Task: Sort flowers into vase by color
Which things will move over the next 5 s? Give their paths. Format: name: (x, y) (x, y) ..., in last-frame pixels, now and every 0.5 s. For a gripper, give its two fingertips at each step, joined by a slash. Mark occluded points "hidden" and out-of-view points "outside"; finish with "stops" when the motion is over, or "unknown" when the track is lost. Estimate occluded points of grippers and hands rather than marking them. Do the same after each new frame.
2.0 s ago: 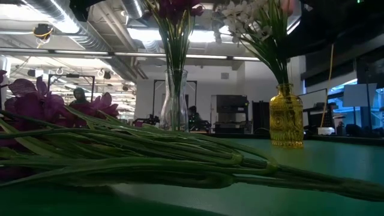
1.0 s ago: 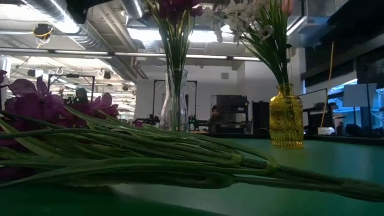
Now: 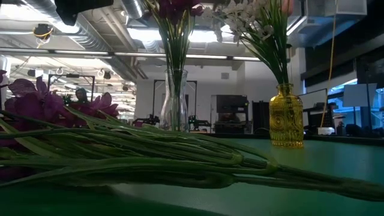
purple flower bunch: (138, 150) (138, 150) (138, 150) (137, 150) (137, 151) (132, 138) (129, 127) hidden hidden hidden hidden
robot's left gripper: outside (114, 2)/outside (113, 4)/outside (112, 15)/outside (112, 16)/outside (112, 16)/outside (114, 1)/outside outside outside outside outside
robot's right gripper: outside outside outside/(219, 35) (216, 82)/(213, 123) (232, 155)/(233, 163) (229, 152)/(227, 154) (214, 95)/(213, 98) outside outside outside outside

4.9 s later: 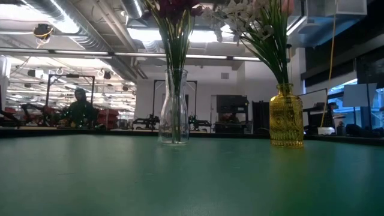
purple flower bunch: hidden hidden hidden hidden hidden hidden (149, 4) (170, 13) (180, 31) (178, 43) (177, 46)
clear glass vase: (175, 110) (175, 110) (175, 110) (175, 110) (175, 110) (175, 110) (175, 110) (175, 110) (171, 110) (167, 109) (167, 109)
robot's left gripper: outside outside outside outside outside outside outside outside (172, 16)/(172, 16) (176, 47)/(176, 46) (168, 55)/(169, 49)

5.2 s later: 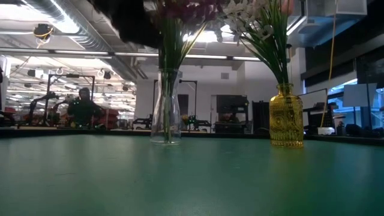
robot's left gripper: (160, 49)/(161, 41) (133, 11)/(132, 1) outside outside outside outside outside outside (101, 20)/(101, 20) (101, 29)/(101, 29) (102, 30)/(102, 30)
robot's right gripper: outside outside outside outside outside outside outside (318, 17)/(318, 17) (317, 34)/(317, 34) (315, 46)/(315, 46) (314, 69)/(313, 70)

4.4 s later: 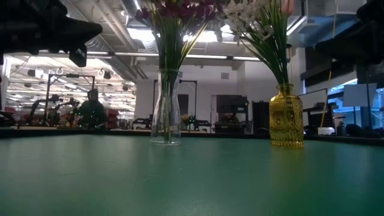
robot's right gripper: (316, 44)/(316, 44) (313, 66)/(312, 66) (315, 70)/(314, 71) (315, 71)/(314, 71) (315, 71)/(314, 71) (315, 71)/(314, 71) (313, 66)/(312, 67) (314, 49)/(313, 50) (314, 44)/(313, 45) stops

